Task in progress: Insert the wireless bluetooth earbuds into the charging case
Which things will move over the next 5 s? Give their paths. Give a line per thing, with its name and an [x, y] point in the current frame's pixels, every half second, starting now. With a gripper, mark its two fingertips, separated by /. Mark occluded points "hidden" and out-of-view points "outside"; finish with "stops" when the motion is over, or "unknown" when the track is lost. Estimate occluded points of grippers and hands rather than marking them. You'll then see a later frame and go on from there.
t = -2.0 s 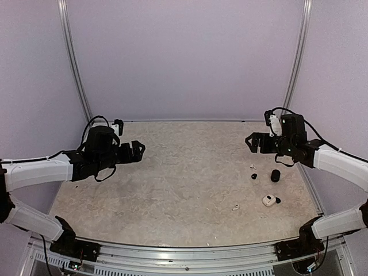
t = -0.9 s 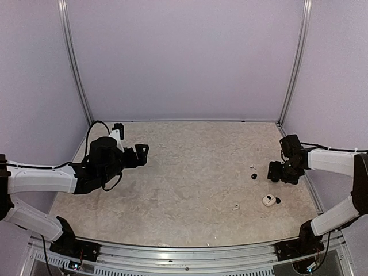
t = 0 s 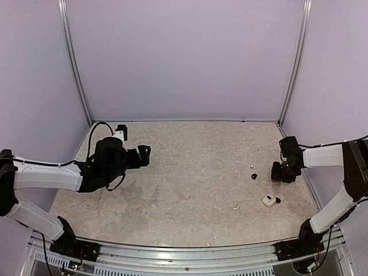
black charging case: [276, 175] [243, 149] [211, 157] [198, 168] [194, 179] [192, 187] [193, 187] [190, 179] [184, 159] [174, 151] [170, 148]
robot's left gripper: [128, 151]/[149, 149] [140, 147]/[159, 154] [160, 165]/[172, 192] [178, 161]/[195, 190] [176, 168]/[183, 195] [185, 173]/[186, 194] [187, 185]/[185, 200] [186, 188]/[185, 196] [180, 161]/[182, 169] [170, 149]/[172, 157] [168, 149]/[170, 157]
robot's right gripper: [273, 176]/[281, 178] [242, 155]/[250, 154] [210, 173]/[213, 168] [192, 177]/[195, 173] [194, 183]/[198, 180] [192, 194]/[197, 191] [190, 196]/[194, 194] [188, 197]/[193, 195] [198, 160]/[203, 144] [199, 147]/[199, 129] [187, 156]/[185, 137]

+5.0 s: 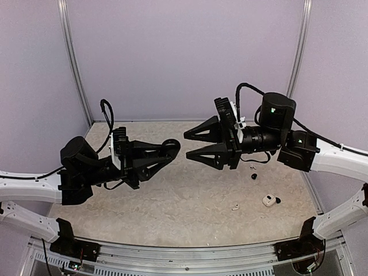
black charging case: [170, 148] [172, 151] [172, 152] [174, 156] [176, 164] [177, 178] [176, 178] [170, 167] [167, 159] [169, 159] [172, 163]
robot's left gripper: [168, 149]/[170, 157] [170, 151]/[171, 160] [172, 152]/[173, 161] [169, 149]/[173, 167] [159, 154]/[166, 176] [172, 175]/[173, 192] [174, 180]/[175, 187] [166, 164]/[167, 171] [162, 157]/[163, 164] [166, 157]/[168, 164] [162, 156]/[168, 183]
robot's right gripper: [187, 156]/[185, 137] [180, 161]/[177, 145] [178, 159]/[176, 149] [178, 159]/[178, 151] [180, 166]/[180, 160] [180, 181]/[180, 176] [179, 184]/[179, 177] [188, 172]/[189, 156] [179, 168]/[179, 154] [177, 168]/[176, 160] [180, 171]/[179, 165]

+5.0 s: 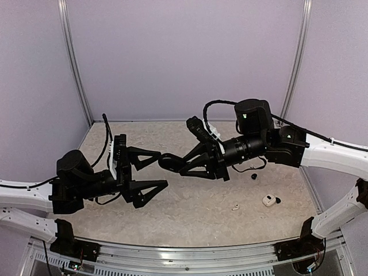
black charging case: [172, 163] [175, 171] [174, 174] [173, 174] [173, 174] [173, 174] [173, 174] [170, 174] [165, 174] [165, 176] [166, 178]
robot's left gripper: [160, 155]/[167, 183] [164, 166]/[168, 185] [172, 176]/[174, 187] [172, 174]/[174, 185] [172, 174]/[173, 183] [172, 174]/[174, 185] [173, 174]/[174, 183] [170, 175]/[171, 182] [165, 173]/[166, 181] [166, 177]/[167, 185] [167, 180]/[168, 189]
robot's right gripper: [180, 172]/[180, 166] [184, 178]/[183, 172] [182, 182]/[181, 176] [182, 182]/[181, 176] [182, 182]/[181, 176] [182, 182]/[181, 176] [182, 182]/[181, 177] [183, 185]/[181, 171] [178, 176]/[175, 157] [174, 181]/[172, 164] [175, 177]/[173, 160]

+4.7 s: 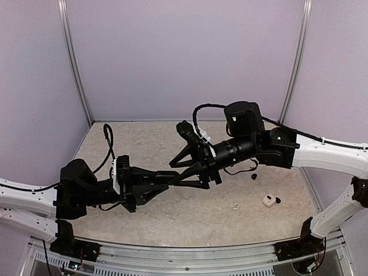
black charging case: [166, 178] [166, 179] [166, 181] [165, 179] [164, 177] [164, 175] [165, 176] [167, 176] [168, 175] [166, 172] [165, 170]
robot's left gripper: [166, 177]/[167, 186] [168, 185]/[169, 194] [165, 179]/[166, 187] [163, 175]/[164, 183] [163, 174]/[164, 182] [164, 175]/[165, 183] [165, 178]/[166, 187] [167, 179]/[167, 187] [167, 177]/[168, 184] [166, 174]/[168, 181] [165, 171]/[166, 178]
robot's right gripper: [173, 181]/[171, 164] [176, 167]/[176, 152] [179, 168]/[178, 150] [172, 179]/[171, 162] [172, 178]/[171, 162] [172, 176]/[172, 162] [174, 169]/[174, 155] [175, 176]/[174, 157] [193, 156]/[198, 145] [255, 173]/[263, 174] [281, 190]/[286, 193]

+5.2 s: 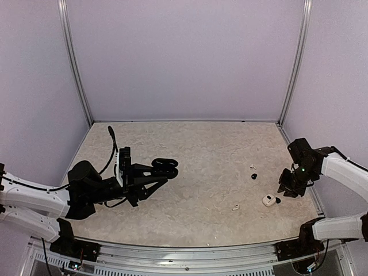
black charging case: [164, 168] [164, 168] [164, 169] [164, 169] [163, 167] [154, 159] stops
black earbud: [278, 200] [278, 200] [278, 200] [276, 195] [271, 179] [226, 179] [223, 187] stops
robot's left gripper: [164, 171]/[166, 178] [164, 170]/[165, 177] [164, 171]/[165, 178] [164, 171]/[165, 178] [163, 170]/[164, 176] [154, 161]/[156, 168] [153, 162]/[155, 168] [152, 162]/[154, 168] [153, 163]/[155, 169] stops
robot's right gripper: [279, 190]/[284, 194] [277, 195]/[283, 198] [276, 196]/[283, 200] [276, 197]/[281, 200] [269, 176]/[273, 178] [223, 177]/[227, 177] [217, 185]/[227, 186] [216, 171]/[229, 169] [219, 178]/[226, 174] [222, 181]/[226, 178] [224, 183]/[227, 181]

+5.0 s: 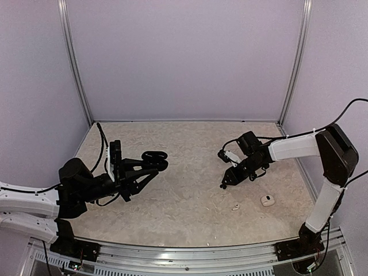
black charging case: [155, 162] [155, 162] [155, 162] [155, 162] [155, 162] [155, 162] [155, 163] [159, 169] [158, 172] stops
black earbud: [223, 186] [223, 187] [223, 189] [224, 189] [225, 190] [224, 191] [222, 189] [215, 164] [193, 162] [169, 163] [152, 168]
robot's left gripper: [155, 164]/[156, 170] [154, 164]/[156, 170] [154, 164]/[156, 170] [155, 164]/[156, 170] [155, 164]/[156, 170] [155, 164]/[156, 170] [155, 164]/[157, 171] [159, 171]/[160, 178] [158, 177]/[159, 185] [158, 177]/[159, 184] [158, 175]/[159, 182]
robot's right gripper: [223, 183]/[227, 181] [223, 184]/[226, 182] [223, 185]/[223, 185] [224, 186]/[225, 186] [225, 187]/[227, 186] [224, 188]/[225, 188] [223, 188]/[223, 188] [217, 162]/[217, 162] [202, 143]/[202, 143] [172, 163]/[172, 163] [157, 167]/[157, 167]

